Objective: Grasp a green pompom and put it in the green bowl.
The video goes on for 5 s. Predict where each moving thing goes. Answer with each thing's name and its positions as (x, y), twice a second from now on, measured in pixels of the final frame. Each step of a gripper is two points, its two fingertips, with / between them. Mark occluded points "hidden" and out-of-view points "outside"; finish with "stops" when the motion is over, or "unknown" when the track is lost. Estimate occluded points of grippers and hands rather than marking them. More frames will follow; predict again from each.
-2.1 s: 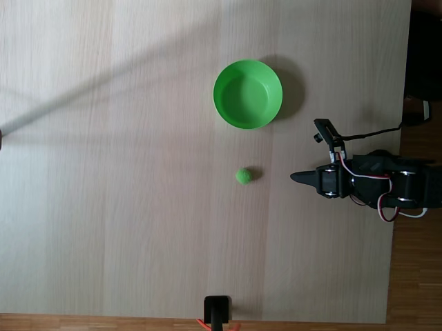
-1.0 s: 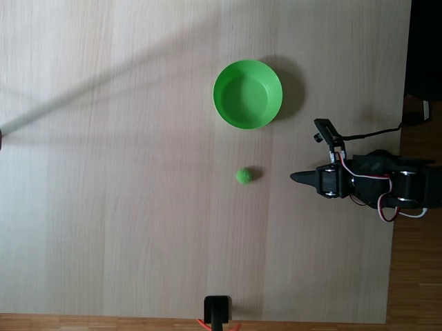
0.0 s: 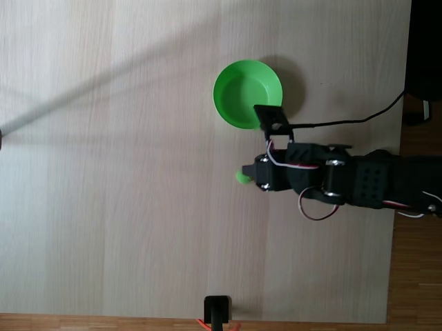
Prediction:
gripper: (247, 167)/(244, 167) (243, 170)/(226, 172) (251, 176)/(232, 178) (255, 175)/(236, 178) (258, 175)/(239, 177) (258, 175)/(239, 177) (259, 175)/(240, 177) (258, 170)/(240, 171) (259, 173)/(240, 175) (259, 173)/(247, 174) (259, 173)/(257, 174)

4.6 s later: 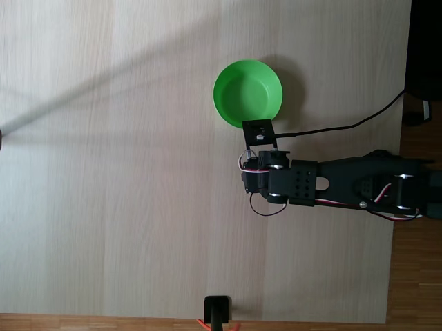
green pompom: hidden hidden hidden (260, 97) (258, 93) (257, 86) (256, 81) stops
gripper: (259, 173)/(249, 174) (259, 173)/(257, 174) (250, 164)/(248, 164) (260, 91)/(258, 90) (260, 90)/(236, 84) (258, 110)/(235, 109) (286, 158)/(286, 158) (300, 188)/(300, 188) (291, 183)/(291, 183) (291, 183)/(291, 183) (292, 176)/(292, 176)

